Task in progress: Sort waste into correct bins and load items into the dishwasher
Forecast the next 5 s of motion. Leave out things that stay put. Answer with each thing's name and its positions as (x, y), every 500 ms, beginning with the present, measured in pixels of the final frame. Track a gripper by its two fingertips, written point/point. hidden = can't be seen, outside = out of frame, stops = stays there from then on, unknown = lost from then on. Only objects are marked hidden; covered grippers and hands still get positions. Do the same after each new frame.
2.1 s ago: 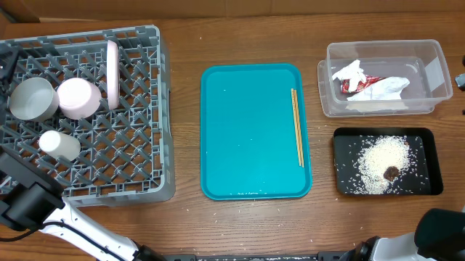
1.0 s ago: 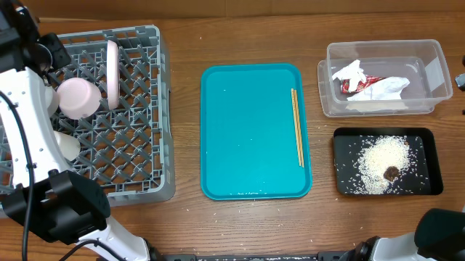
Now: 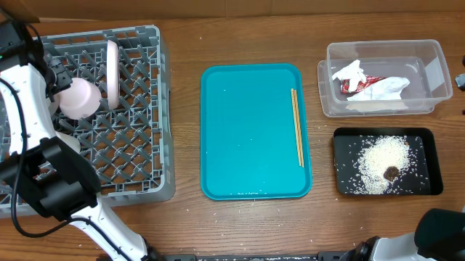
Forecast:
grey bowl: (33, 99) (33, 99) (33, 99) (33, 99) (33, 99) (41, 62) (45, 53) (35, 65) (27, 73) (27, 84) (31, 96)
robot's left gripper: (49, 90)/(62, 84) (51, 91)/(60, 87) (56, 92)/(61, 89) (55, 95)/(61, 92) (56, 92)/(56, 92) (55, 34)/(55, 34) (43, 34)/(43, 34) (34, 58)/(34, 58) (25, 66)/(25, 66) (18, 96)/(17, 89) (8, 101)/(8, 101)

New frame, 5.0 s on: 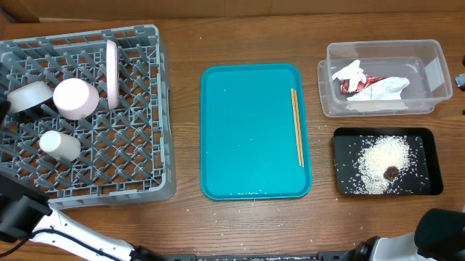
grey bowl: (31, 96) (31, 97) (32, 99) (35, 102) stops
robot's left gripper: (8, 101)/(8, 101) (33, 78)/(33, 78) (22, 93)/(22, 93) (27, 95)/(27, 95) (6, 67)/(6, 67) (38, 93)/(38, 93) (38, 89)/(38, 89) (60, 60)/(65, 29) (205, 83)/(240, 73) (284, 100)/(305, 97) (285, 119)/(301, 117)

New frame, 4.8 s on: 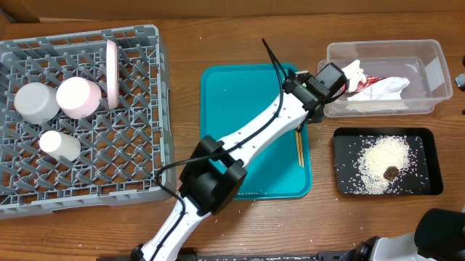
wooden chopstick: (296, 128) (296, 128) (296, 128) (294, 128) (288, 128) (265, 125) (188, 99) hidden hidden hidden hidden
robot's left gripper: (289, 115)/(307, 112) (285, 121)/(299, 119) (284, 120)/(298, 118) (281, 122)/(295, 120) (285, 121)/(288, 121) (263, 117)/(263, 117) (179, 81)/(179, 81) (148, 71)/(149, 71) (133, 71)/(164, 70) (198, 74)/(224, 75) (281, 97)/(302, 95)

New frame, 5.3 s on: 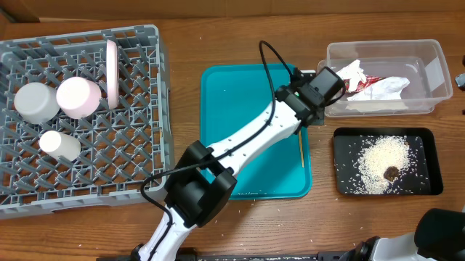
wooden chopstick: (299, 128) (299, 128) (293, 130) (279, 130) (232, 99) (167, 77) hidden hidden hidden hidden hidden
robot's left gripper: (292, 110)/(312, 110) (282, 111)/(301, 111) (282, 113)/(297, 114) (281, 118)/(281, 118) (248, 80)/(248, 80) (150, 63)/(150, 62) (136, 64)/(151, 61) (146, 63)/(166, 59) (214, 53)/(219, 52) (240, 71)/(259, 73) (184, 149)/(227, 161)

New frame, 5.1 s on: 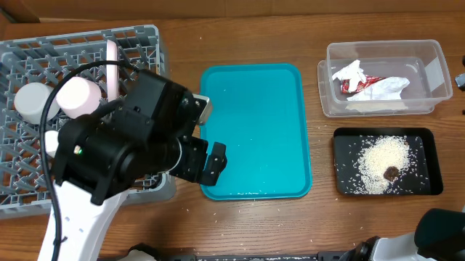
robot's left gripper: (181, 151)/(224, 163) (192, 133)/(231, 148) (170, 152)/(207, 168) (142, 141)/(182, 147) (123, 148)/(164, 147) (128, 154)/(167, 152) stops
robot's right gripper: outside outside outside outside outside outside outside outside outside (399, 114)/(428, 138) (353, 140)/(378, 147)

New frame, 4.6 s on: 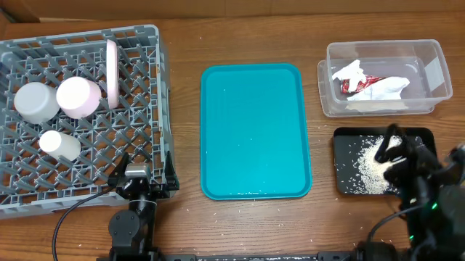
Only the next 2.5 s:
robot's right gripper: (391, 124)/(418, 145) (349, 142)/(374, 147) (341, 145)/(372, 145) (340, 146)/(377, 144) stops

